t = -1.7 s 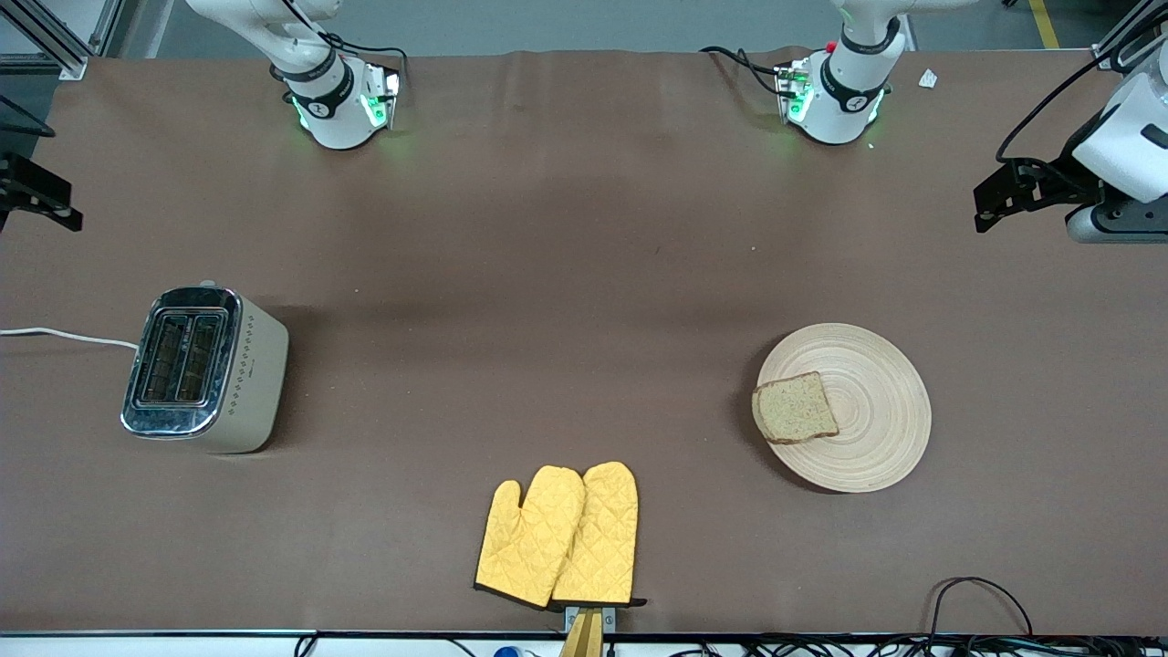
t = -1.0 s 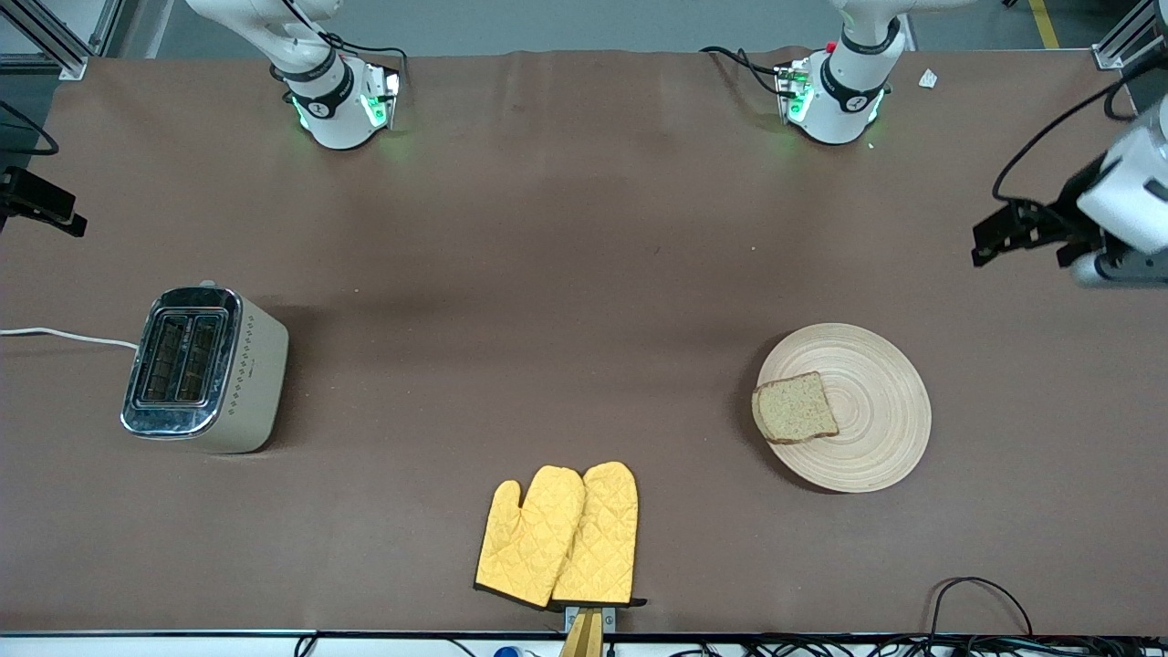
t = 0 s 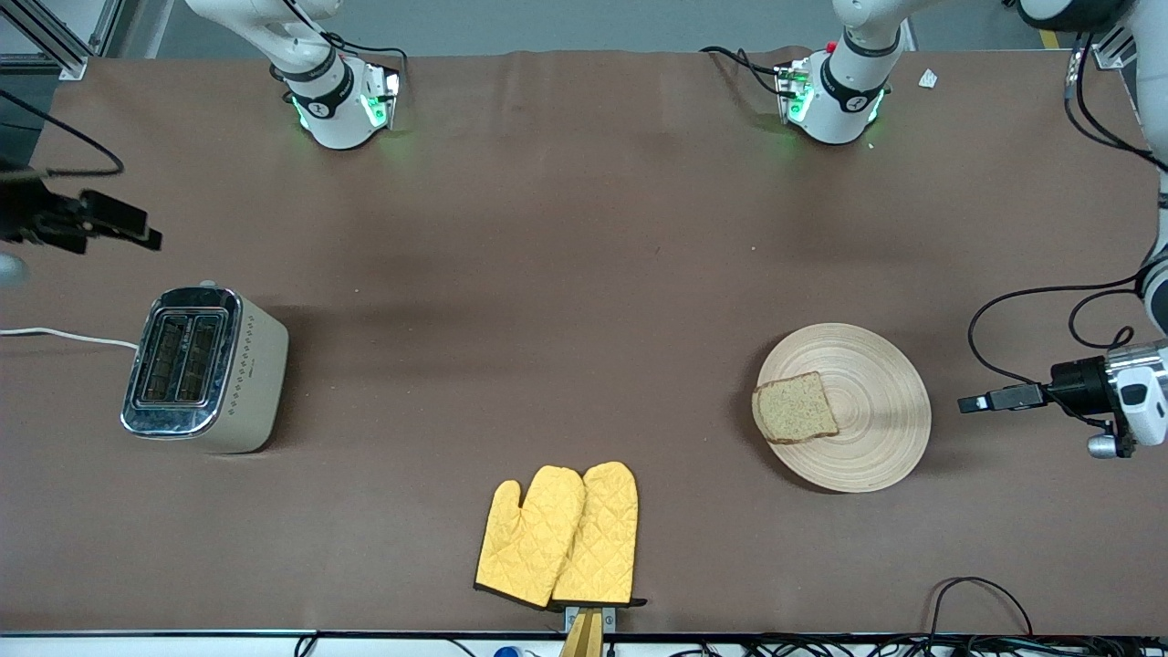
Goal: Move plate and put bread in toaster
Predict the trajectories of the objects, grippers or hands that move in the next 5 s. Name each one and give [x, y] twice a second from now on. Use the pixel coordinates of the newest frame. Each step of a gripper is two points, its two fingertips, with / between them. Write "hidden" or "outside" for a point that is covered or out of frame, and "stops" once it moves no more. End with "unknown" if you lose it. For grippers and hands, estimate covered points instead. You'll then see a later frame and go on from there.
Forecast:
round wooden plate: [845, 407] [845, 407] [843, 408] [807, 406] [709, 382] [593, 346] [509, 344] stops
slice of bread: [794, 409] [794, 409] [792, 409] [756, 403] [659, 372] [547, 332] [461, 336] [466, 334] stops
robot's left gripper: [960, 407]/[976, 405] [933, 400]/[941, 404] [913, 400]/[917, 403] [890, 405]/[891, 406] [780, 396]/[781, 398] [659, 364]/[660, 367] [567, 347]/[569, 349] [570, 357]/[574, 359] [614, 407]/[631, 413] [708, 441]/[736, 444] [796, 407]/[847, 407]
robot's right gripper: [90, 247]/[159, 244] [201, 311]/[254, 313] [303, 349]/[354, 358] [334, 363]/[379, 375] [337, 365]/[382, 376] [351, 389]/[393, 402] [357, 367]/[399, 378] [350, 357]/[392, 360] [390, 325]/[431, 322] [405, 323]/[435, 322] [421, 322]/[445, 322]

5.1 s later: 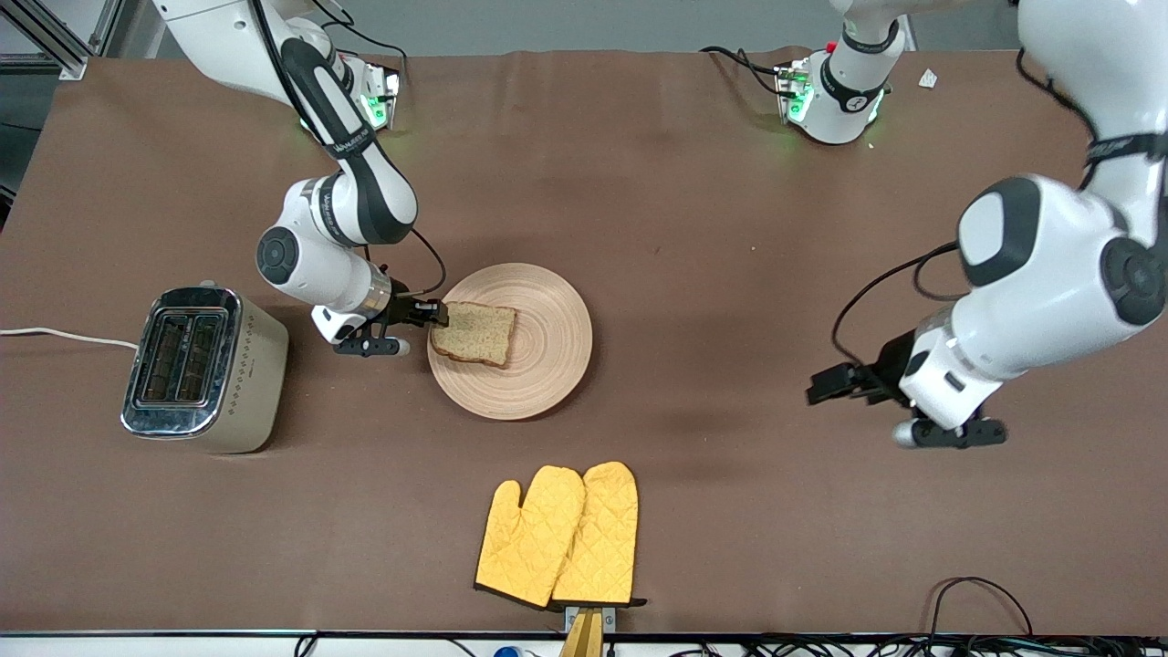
slice of bread: [474, 334] [474, 334] [474, 334] [474, 334] [479, 332] [397, 342] [268, 356] [210, 354] [169, 352] [179, 351] [186, 352]
robot's left gripper: [808, 399]/[862, 399] [936, 314]/[1008, 310] [994, 250]/[1075, 242] [1009, 219]/[1092, 213] [1007, 218]/[1089, 213] [996, 223]/[1075, 219] [1008, 222]/[1089, 217] [1013, 224]/[1094, 219] [1007, 226]/[1088, 222] [1005, 226]/[1086, 222] [998, 228]/[1079, 224]
robot's right gripper: [422, 322]/[445, 322] [427, 323]/[444, 322] [429, 322]/[443, 322] [435, 322]/[439, 322] [442, 319]/[443, 319] [364, 325]/[366, 325] [230, 331]/[233, 331] [146, 328]/[149, 329] [98, 321]/[101, 322] [117, 321]/[120, 322] [136, 332]/[140, 333]

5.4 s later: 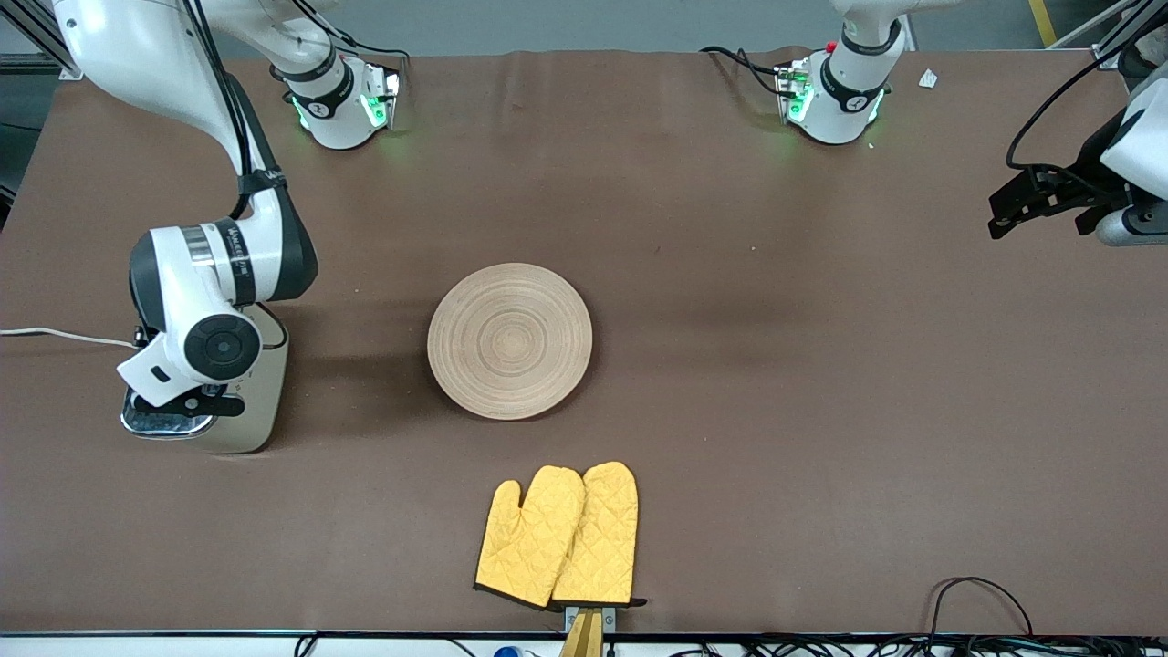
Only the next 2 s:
robot's left gripper: [995, 232]/[1075, 228] [964, 252]/[1038, 252] [979, 248]/[1056, 248] [974, 220]/[1057, 220] [989, 217]/[1072, 216]
robot's right gripper: [167, 339]/[201, 342] [149, 344]/[222, 356] [97, 295]/[172, 307] outside/[48, 239] [32, 267]/[109, 264]

